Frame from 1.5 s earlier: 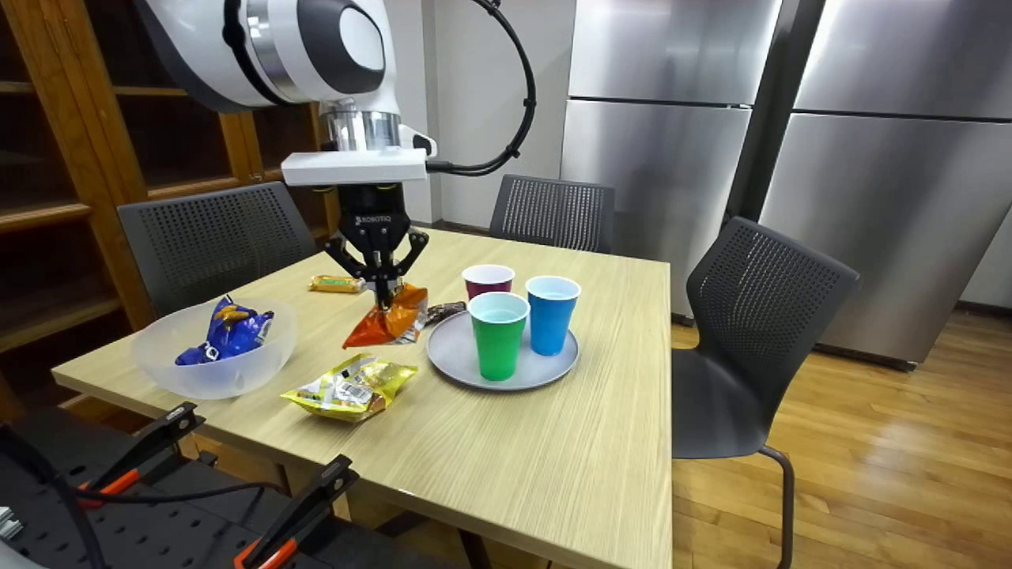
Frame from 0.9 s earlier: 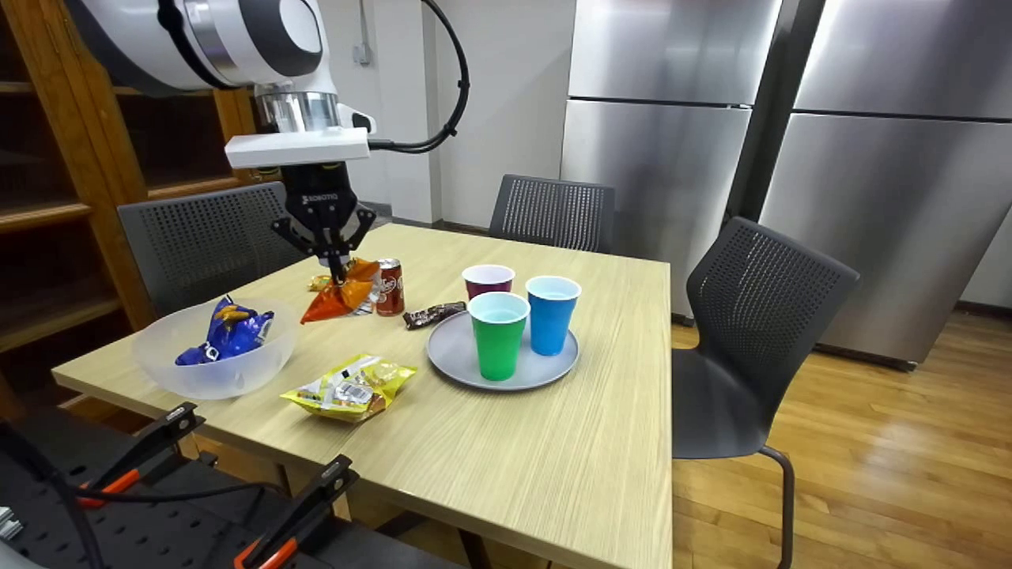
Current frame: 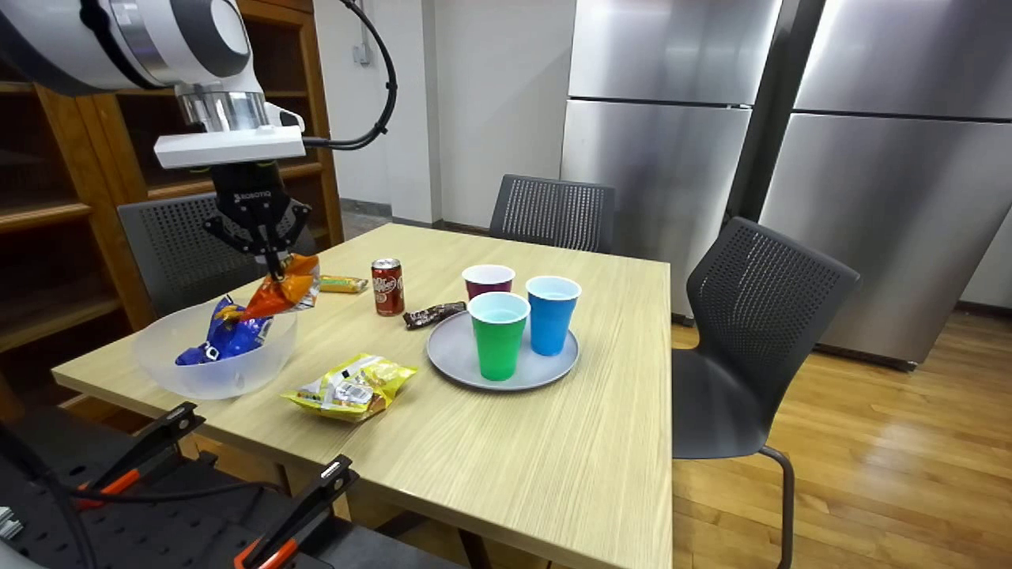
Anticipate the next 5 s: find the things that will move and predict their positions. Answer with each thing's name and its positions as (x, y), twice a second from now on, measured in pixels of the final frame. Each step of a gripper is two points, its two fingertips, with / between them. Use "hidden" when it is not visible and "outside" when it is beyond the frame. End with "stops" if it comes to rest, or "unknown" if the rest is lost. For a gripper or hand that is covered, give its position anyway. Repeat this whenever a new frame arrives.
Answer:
orange snack bag: (278, 292) (267, 309) (257, 325) (251, 331) stops
blue snack bag: (226, 335) (219, 336) (210, 337) (202, 340) stops
gripper: (279, 277)/(279, 277) (253, 303)/(252, 303) (245, 322)/(245, 322) (236, 327)/(235, 327) (250, 324)/(227, 329) (283, 289)/(223, 299) (318, 269)/(253, 275) (357, 275)/(294, 274) (374, 282)/(310, 280) (379, 283)/(316, 281) (399, 299)/(336, 291)

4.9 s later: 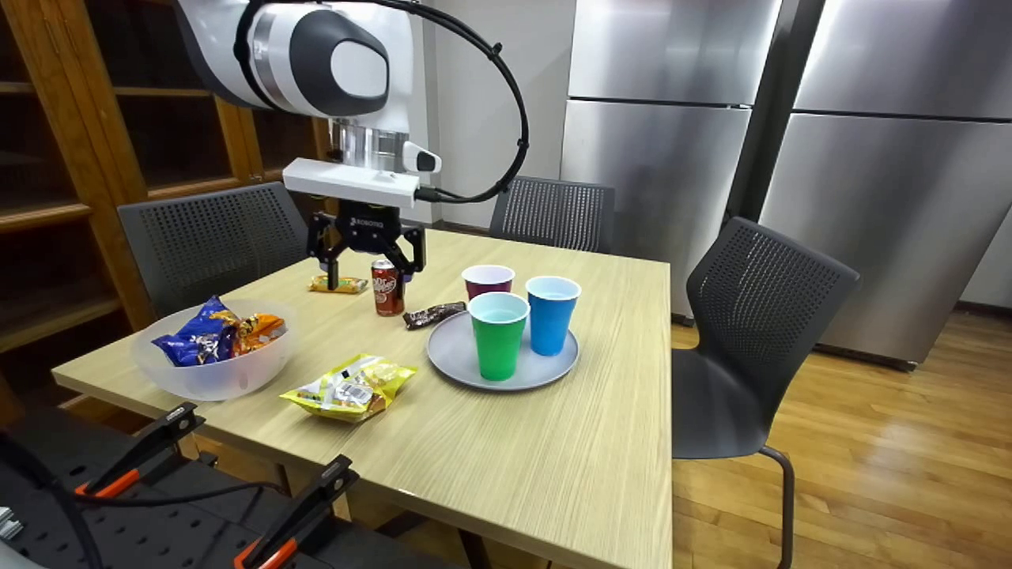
yellow snack bag: (349, 387) (349, 387) (349, 387) (349, 387) (349, 387) (349, 388) (349, 386) (352, 369) (352, 335) (342, 305) (318, 287)
gripper: (398, 296)/(335, 289) (393, 323)/(330, 313) (382, 343)/(321, 330) (375, 357)/(318, 342) (367, 374)/(316, 358) (350, 377)/(330, 371) (342, 373)/(341, 373) (347, 358)/(347, 358) (349, 321)/(348, 321) (335, 291)/(335, 291) (315, 272)/(314, 272)

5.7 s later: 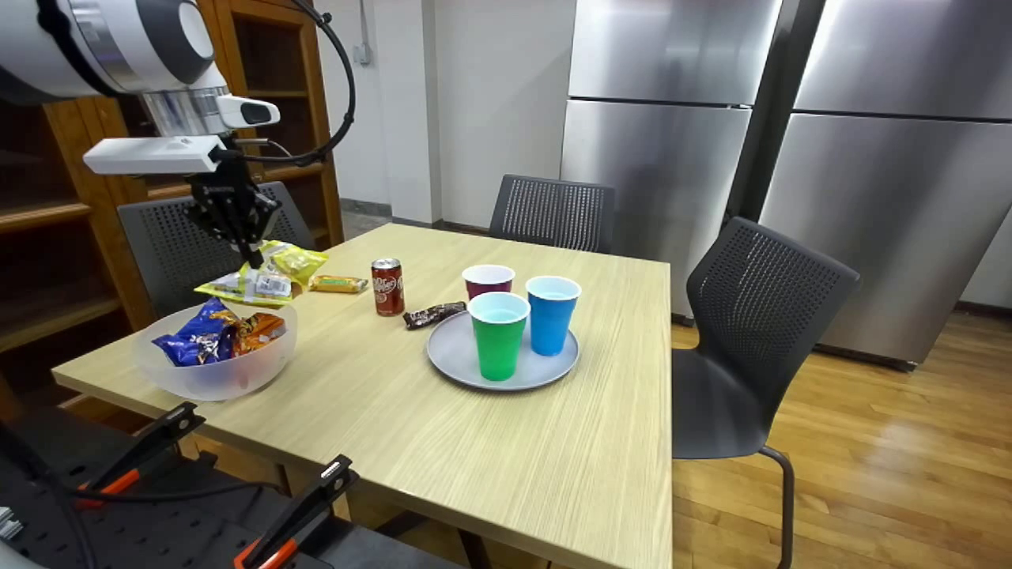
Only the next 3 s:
yellow snack bag: (263, 273) (239, 295) (215, 317) (205, 327) stops
gripper: (256, 263)/(256, 263) (213, 273)/(212, 273) (204, 302)/(203, 302) (208, 323)/(195, 324) (227, 315)/(178, 319) (242, 296)/(179, 298) (278, 268)/(216, 266)

